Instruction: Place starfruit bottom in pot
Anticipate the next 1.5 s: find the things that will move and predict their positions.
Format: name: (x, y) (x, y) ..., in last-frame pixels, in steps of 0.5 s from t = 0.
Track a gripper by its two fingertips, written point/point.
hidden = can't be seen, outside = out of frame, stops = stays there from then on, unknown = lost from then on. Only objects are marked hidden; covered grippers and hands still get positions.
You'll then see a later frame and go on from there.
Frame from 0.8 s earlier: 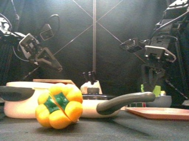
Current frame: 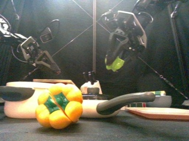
green toy starfruit piece: (115, 64) (84, 64) (59, 66) (55, 75)
right gripper: (108, 65)/(117, 68) (75, 65)/(86, 70) (47, 67)/(60, 75) (42, 77)/(56, 83)

